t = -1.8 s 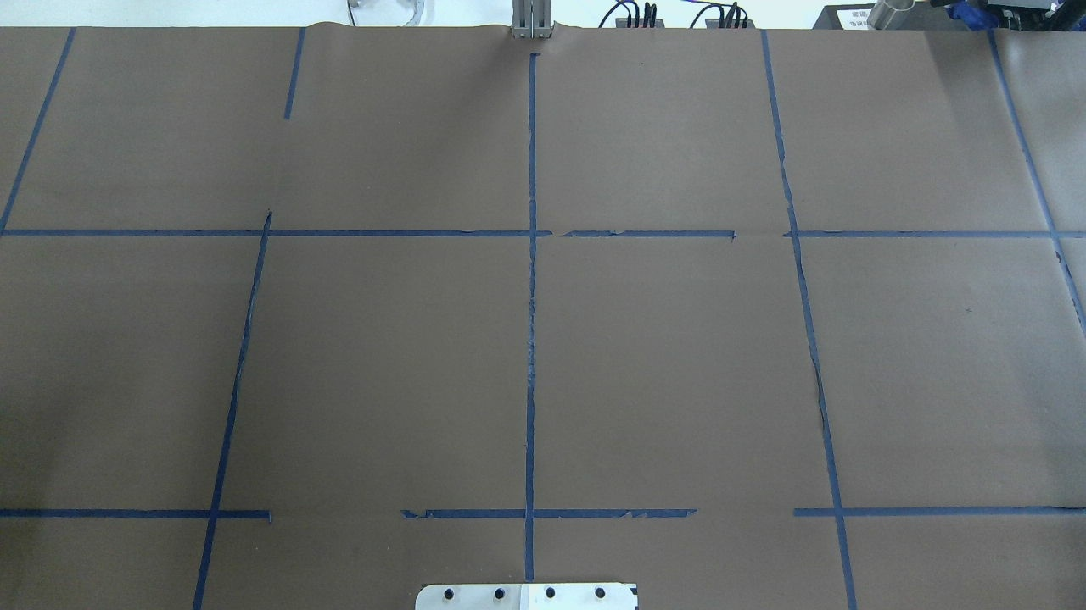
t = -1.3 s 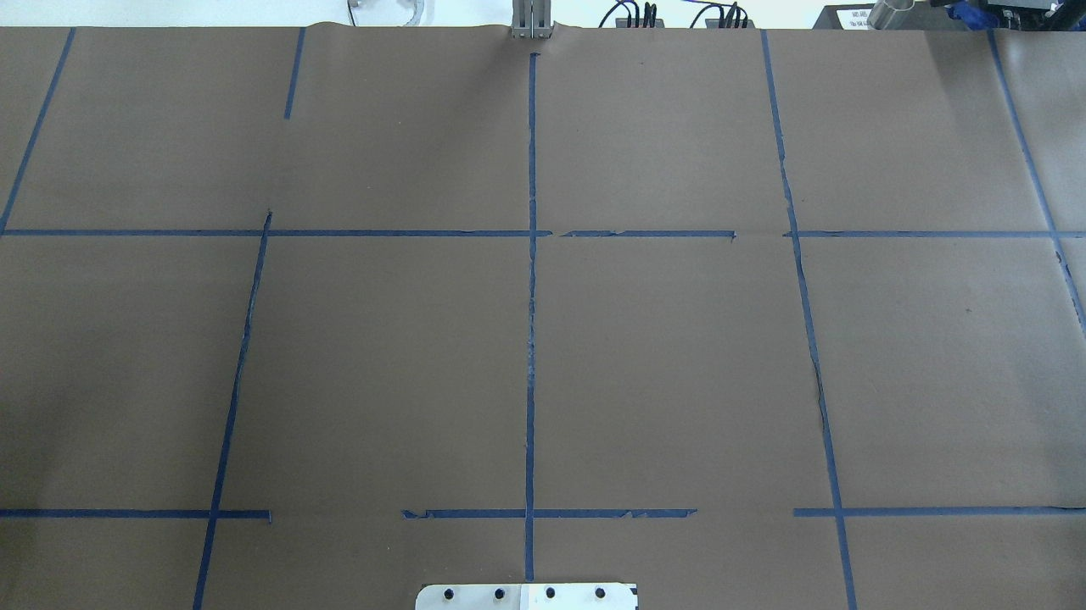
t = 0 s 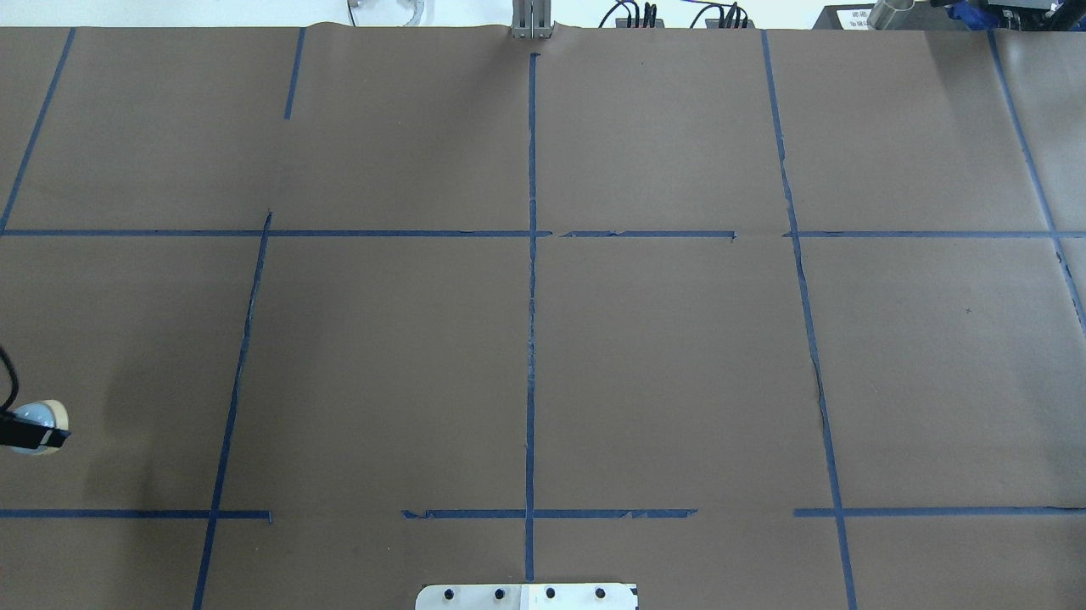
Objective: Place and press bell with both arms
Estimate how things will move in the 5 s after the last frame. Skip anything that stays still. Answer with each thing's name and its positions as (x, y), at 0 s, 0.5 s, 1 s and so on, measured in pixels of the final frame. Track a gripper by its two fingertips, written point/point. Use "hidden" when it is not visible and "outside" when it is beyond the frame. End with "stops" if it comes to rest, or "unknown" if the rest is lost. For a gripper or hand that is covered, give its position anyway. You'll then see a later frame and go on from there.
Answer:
light blue bell: (37, 427) (148, 372) (301, 329) (469, 307) (516, 291) (529, 287) stops
robot's left gripper: (22, 426)/(58, 440) (163, 349)/(204, 354) (329, 336)/(378, 337) (453, 308)/(501, 303) (502, 294)/(546, 289) (507, 294)/(550, 289) (511, 295)/(554, 291) (508, 297)/(560, 291) (513, 286)/(574, 277) (445, 265)/(514, 251) (291, 252)/(363, 254)
robot's right gripper: outside outside outside outside outside outside outside outside outside outside (968, 242)/(1030, 240)

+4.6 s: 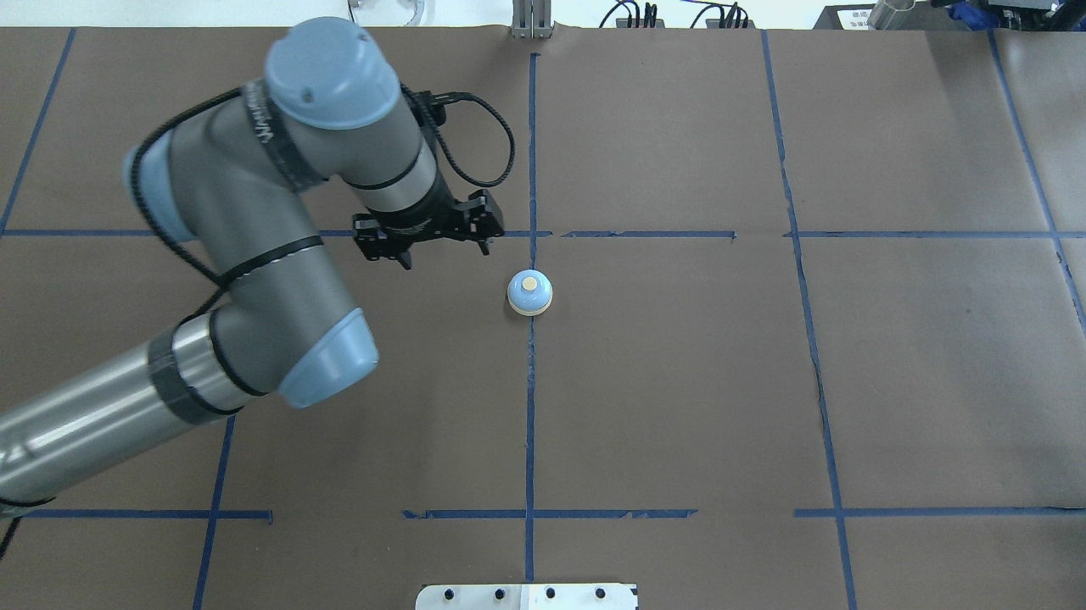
robot's left gripper: (413, 262)/(484, 249) (254, 250)/(326, 257) (70, 272)/(142, 292) outside/(54, 305) outside/(52, 306) outside/(49, 310) outside/(51, 312) outside/(50, 313) outside/(46, 316) outside/(45, 318) outside/(2, 316)
robot's right gripper: outside (905, 236)/(968, 237) (622, 272)/(692, 281) (527, 285)/(570, 294) (524, 280)/(524, 280) (535, 280)/(535, 280) (530, 278)/(530, 278) (530, 279)/(530, 279) (524, 278)/(524, 278) (560, 265)/(560, 265) (731, 268)/(753, 274)

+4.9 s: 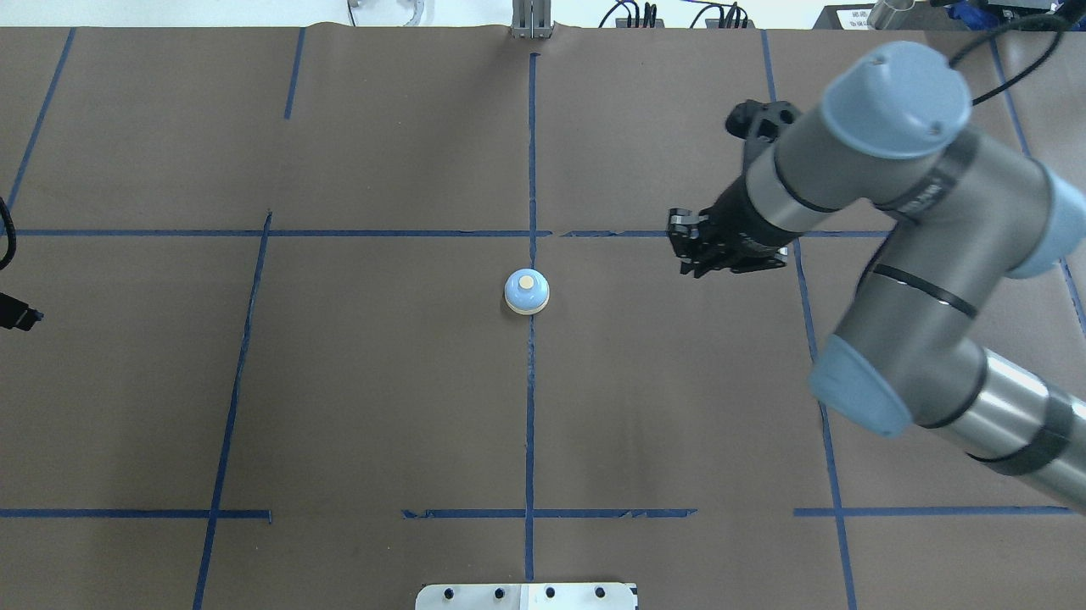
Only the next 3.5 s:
robot's left gripper: outside/(23, 319) outside outside outside outside outside outside outside
robot's right gripper: (691, 268)/(701, 270) (902, 269)/(960, 272) outside outside outside stops

